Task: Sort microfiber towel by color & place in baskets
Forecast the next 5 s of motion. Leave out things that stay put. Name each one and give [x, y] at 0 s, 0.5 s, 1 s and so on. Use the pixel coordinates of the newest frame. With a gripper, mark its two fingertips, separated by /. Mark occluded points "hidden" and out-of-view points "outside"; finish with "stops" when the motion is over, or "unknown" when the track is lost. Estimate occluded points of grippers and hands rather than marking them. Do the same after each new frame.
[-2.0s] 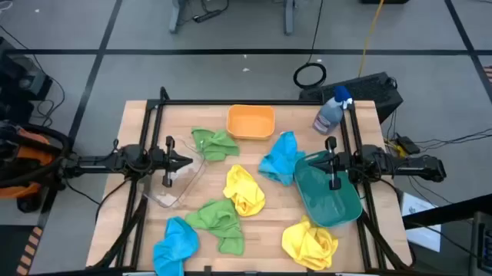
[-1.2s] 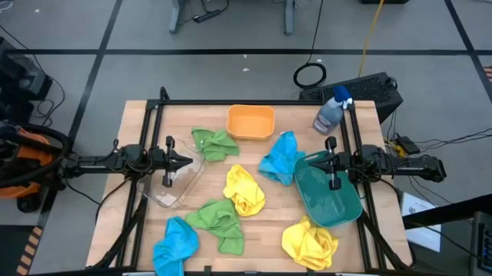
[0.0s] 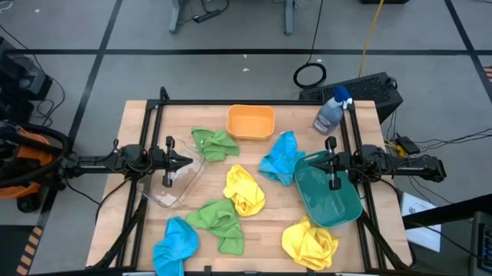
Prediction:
robot's left gripper: [193, 160]/[193, 162] [193, 160]/[193, 162] [193, 160]/[193, 162] [193, 160]/[193, 162] [191, 159]/[191, 160] [182, 148]/[182, 149] [184, 139]/[184, 141] [197, 133]/[198, 135] [216, 146]/[216, 147] [220, 150]/[220, 151] [223, 147]/[223, 149]

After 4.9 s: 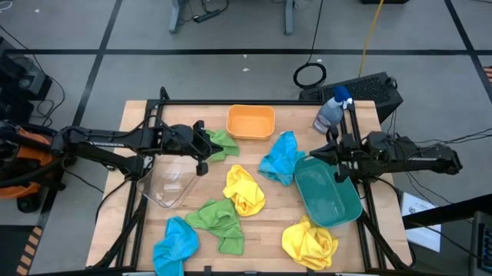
light green microfiber towel: [215, 144] [215, 144] [215, 144] [215, 144] [215, 144] [218, 145] [222, 143] [231, 147] [238, 180] [237, 188] [237, 194]
robot's left gripper: [223, 148]/[223, 149] [218, 137]/[220, 143] [216, 138]/[218, 145] [214, 138]/[217, 151] [212, 137]/[215, 149] [216, 140]/[217, 149] [219, 140]/[219, 140] [226, 144]/[226, 144] [232, 176]/[232, 177] [230, 192]/[231, 192] [230, 192]/[231, 193]
robot's right gripper: [308, 154]/[308, 154] [288, 157]/[288, 157] [284, 160]/[284, 160] [284, 160]/[284, 160] [284, 160]/[284, 160] [284, 160]/[284, 160] [284, 160]/[284, 160] [283, 163]/[283, 163] [265, 191]/[264, 181] [244, 207]/[245, 192] [240, 209]/[240, 193]

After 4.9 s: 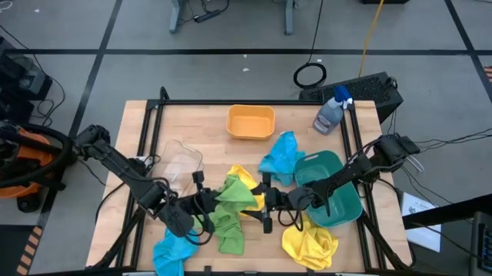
light green microfiber towel: [236, 192] [242, 198] [241, 201] [238, 205] [234, 206] [236, 207] [242, 209] [244, 210] [245, 212] [244, 209] [244, 207]
robot's left gripper: [230, 192]/[230, 193] [238, 197]/[238, 197] [239, 202]/[239, 203] [233, 211]/[234, 221] [224, 210]/[225, 219] [208, 235]/[207, 245] [214, 222]/[215, 231] [230, 201]/[232, 210] [233, 210]/[234, 220] [214, 210]/[217, 220] [230, 201]/[239, 225]
robot's right gripper: [240, 211]/[241, 194] [240, 211]/[240, 196] [240, 205]/[240, 203] [244, 203]/[244, 202] [248, 203]/[247, 202] [255, 202]/[255, 201] [258, 211]/[258, 210] [254, 213]/[254, 212] [254, 214]/[254, 212] [253, 210]/[253, 208] [253, 209]/[253, 208]

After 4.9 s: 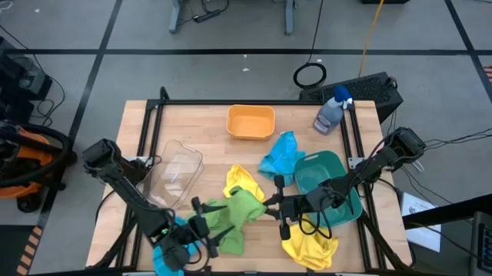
light green microfiber towel: [244, 207] [245, 207] [246, 207] [244, 206] [244, 215] [248, 222] [246, 222] [227, 204] [200, 174] [195, 151] [218, 130]
robot's left gripper: [227, 206]/[235, 226] [246, 194]/[252, 217] [249, 213]/[250, 215] [243, 204]/[246, 216] [237, 196]/[244, 219] [256, 210]/[252, 233] [251, 224]/[251, 225] [235, 208]/[235, 209] [197, 173]/[197, 174] [189, 147]/[189, 147] [230, 130]/[230, 131]
robot's right gripper: [253, 209]/[253, 208] [253, 209]/[253, 208] [253, 210]/[253, 209] [254, 212]/[253, 209] [255, 221]/[255, 218] [256, 223]/[255, 221] [255, 219]/[255, 215] [256, 209]/[256, 195] [256, 204]/[257, 190] [255, 201]/[256, 187] [254, 198]/[256, 185]

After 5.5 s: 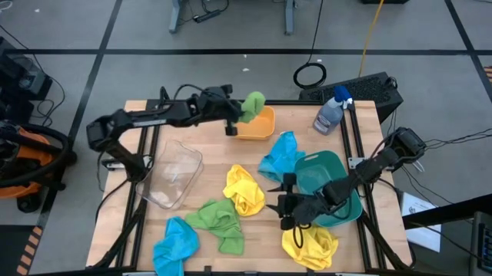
light green microfiber towel: [251, 107] [258, 108] [258, 114] [257, 120] [255, 122] [252, 123] stops
robot's left gripper: [246, 108]/[246, 109] [253, 109]/[254, 110] [252, 104]/[253, 116] [253, 105]/[254, 119] [254, 117]/[254, 118] [247, 121]/[247, 121] [251, 119]/[251, 122] [259, 120]/[259, 121] [256, 120]/[256, 121] [248, 133]/[248, 134] [227, 167]/[227, 168]

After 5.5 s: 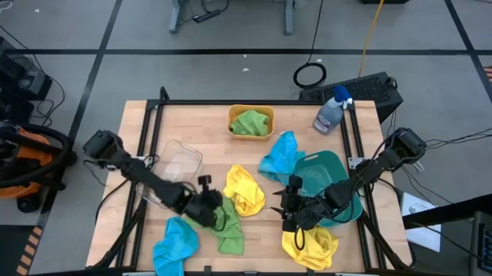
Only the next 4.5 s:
green microfiber towel: [220, 224] [220, 224] [220, 224] [224, 224] [220, 221] [224, 212] [234, 214] [236, 212] stops
robot's left gripper: [222, 197]/[222, 198] [216, 215]/[216, 226] [220, 213]/[222, 231] [221, 217]/[221, 225] [220, 216]/[219, 217] [219, 206]/[220, 207] [229, 212]/[229, 213] [229, 222]/[229, 223] [230, 217]/[229, 227] [220, 215]/[219, 233]
robot's right gripper: [270, 207]/[272, 194] [268, 206]/[270, 193] [266, 202]/[269, 189] [266, 202]/[269, 189] [257, 210]/[258, 196] [250, 226]/[248, 208] [234, 230]/[234, 204] [228, 226]/[229, 205] [230, 215]/[230, 214] [247, 209]/[247, 208]

